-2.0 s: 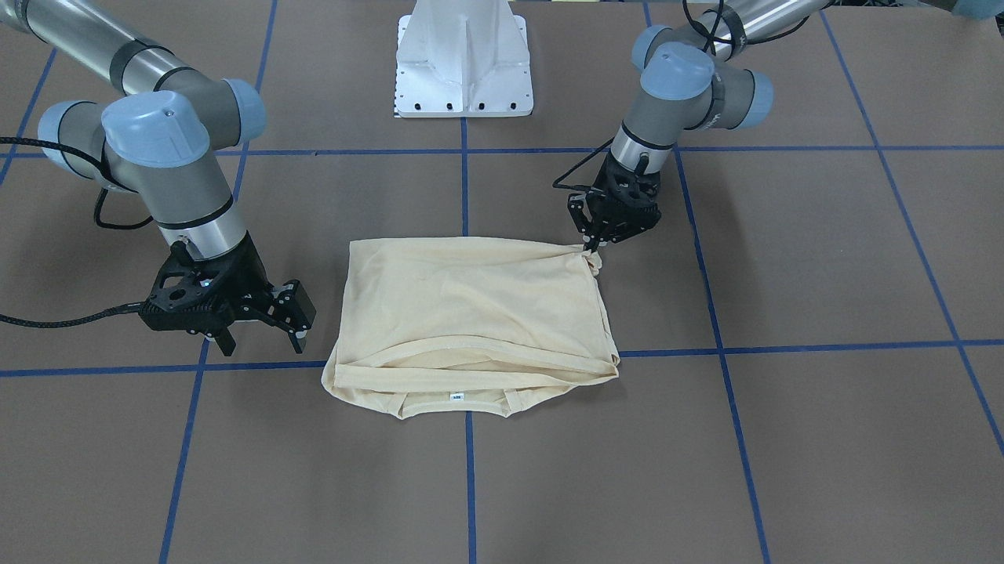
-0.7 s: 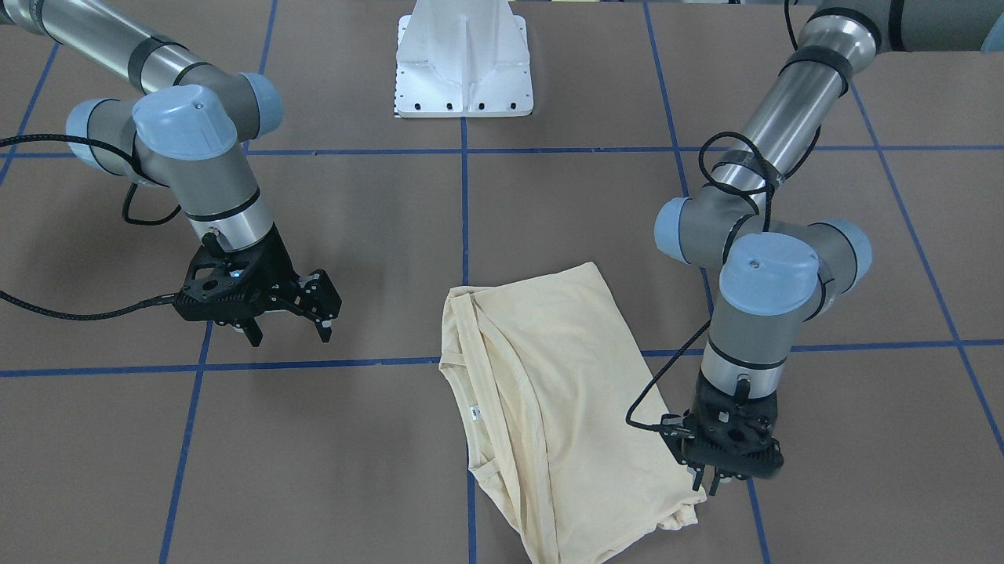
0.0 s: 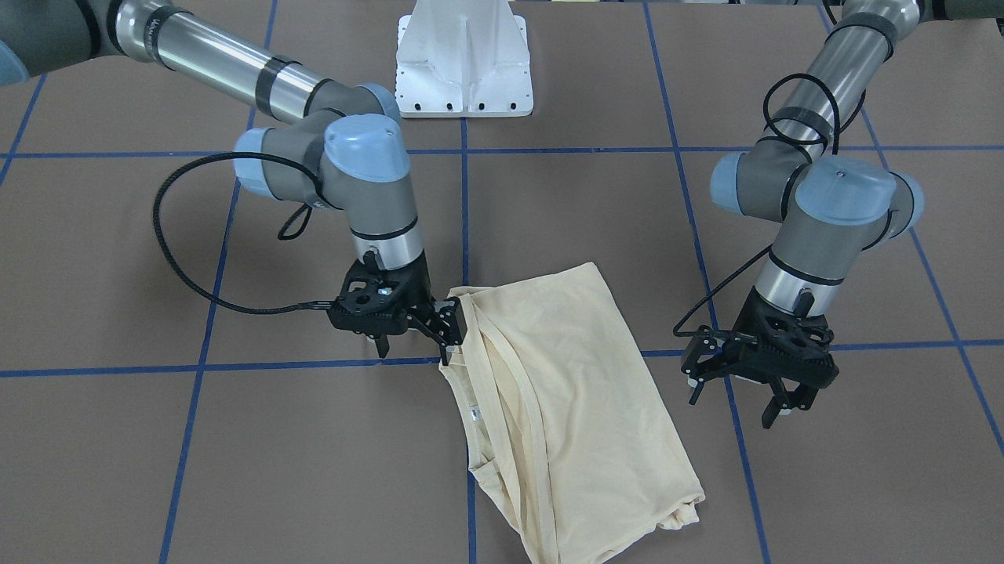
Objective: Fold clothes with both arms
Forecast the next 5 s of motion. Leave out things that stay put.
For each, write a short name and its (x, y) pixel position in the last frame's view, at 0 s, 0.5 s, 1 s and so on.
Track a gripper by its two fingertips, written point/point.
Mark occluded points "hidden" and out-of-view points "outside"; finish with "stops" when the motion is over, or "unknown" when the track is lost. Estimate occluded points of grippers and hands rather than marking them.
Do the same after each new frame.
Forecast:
cream shirt: (565, 417) (565, 417) (565, 417) (541, 400) (512, 380) (483, 360) (477, 356) stops
robot's left gripper: (758, 425)/(694, 404) (745, 412)/(679, 392) (740, 410)/(675, 390) (740, 409)/(674, 390) (737, 409)/(672, 389) (730, 405)/(666, 386) stops
robot's right gripper: (447, 363)/(389, 356) (460, 366)/(428, 361) (453, 364)/(434, 361) (447, 359)/(447, 359) (435, 342)/(434, 342) (381, 280)/(381, 280) (375, 258)/(351, 257) (401, 261)/(339, 260) (441, 253)/(376, 262) (444, 260)/(377, 267) (458, 304)/(401, 307)

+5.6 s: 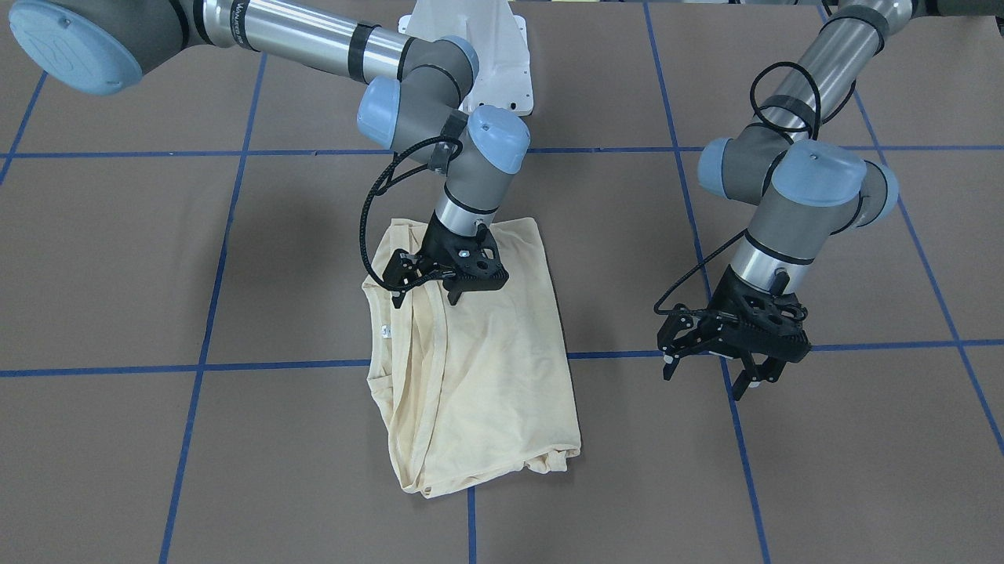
robot's right gripper: (449, 303)/(398, 306) (443, 294)/(396, 297) (428, 291)/(398, 294) (406, 289)/(397, 290) (411, 284)/(411, 284) (419, 286)/(407, 287) (440, 280)/(424, 282) (431, 277)/(422, 278) (412, 278)/(412, 278) (346, 263)/(346, 263) (347, 266)/(337, 267)

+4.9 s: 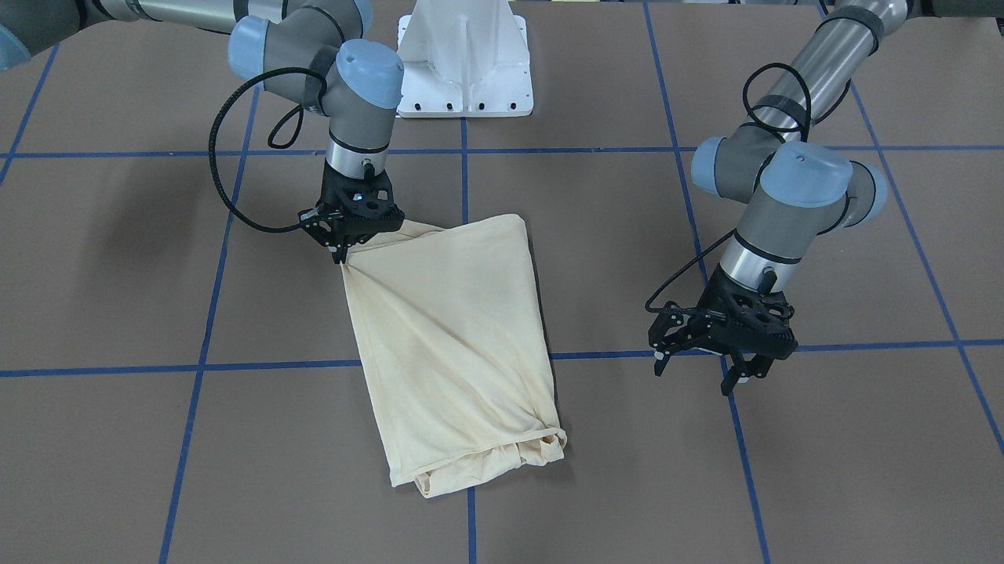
robot's left gripper: (720, 392)/(658, 373) (703, 380)/(642, 362) (608, 298)/(557, 286) (564, 229)/(517, 225) (539, 224)/(509, 221) (537, 226)/(507, 224) (534, 230)/(504, 228) (523, 233)/(509, 232) (518, 231)/(516, 231) stops
robot's right gripper: (340, 262)/(338, 262) (393, 278)/(352, 282) (419, 269)/(359, 277) (394, 264)/(337, 272) (392, 264)/(334, 271) (391, 265)/(333, 272) (390, 266)/(332, 273) (390, 266)/(333, 274) (391, 266)/(334, 272) (400, 256)/(352, 250) (403, 242)/(373, 230)

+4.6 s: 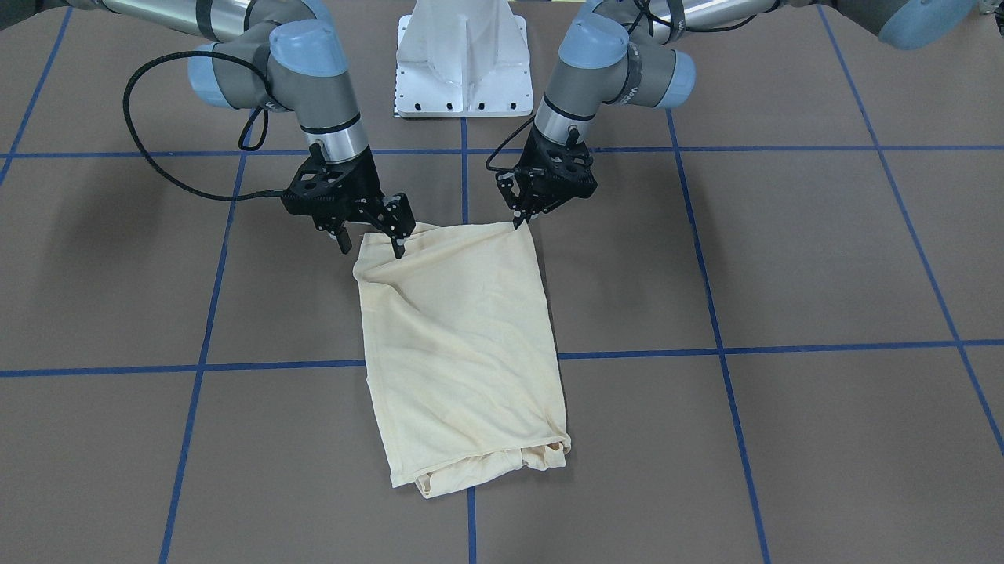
cream shirt: (461, 352) (461, 352) (461, 352) (461, 352) (461, 354) (461, 350) (461, 333) (461, 310) (460, 287) (461, 273) (464, 279)
robot's left gripper: (519, 228)/(517, 228) (519, 228)/(517, 228) (519, 228)/(517, 228) (519, 228)/(517, 228) (519, 228)/(516, 228) (517, 225)/(515, 225) (515, 187)/(513, 187) (521, 108)/(519, 107) (524, 169)/(522, 169) (549, 261)/(546, 261) (549, 314)/(544, 314)
robot's right gripper: (402, 253)/(357, 245) (404, 239)/(374, 226) (410, 233)/(382, 220) (407, 241)/(398, 237) (397, 251)/(386, 245) (394, 254)/(392, 253) (398, 190)/(396, 189) (392, 108)/(391, 108) (395, 209)/(393, 209) (399, 277)/(397, 276) (408, 297)/(403, 296)

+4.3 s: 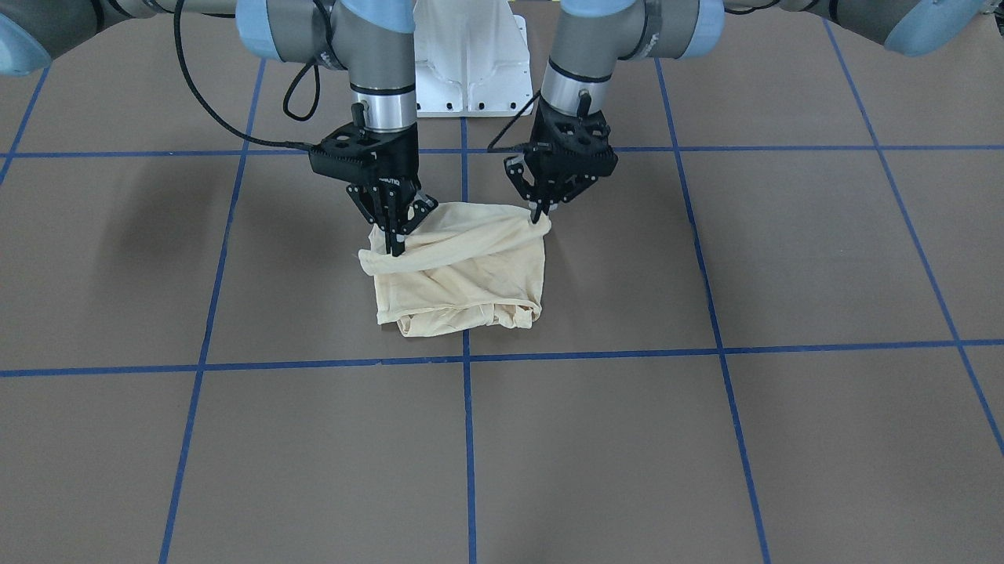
robot's left gripper: (542, 236)/(539, 236) (549, 301)/(547, 301) (582, 329)/(542, 325) (661, 307)/(597, 291) (823, 245)/(747, 225) outside/(964, 198) outside outside outside stops
robot's right gripper: (398, 265)/(396, 264) (407, 292)/(405, 291) (408, 313)/(376, 304) (336, 295)/(267, 290) (104, 262)/(16, 272) outside outside outside stops

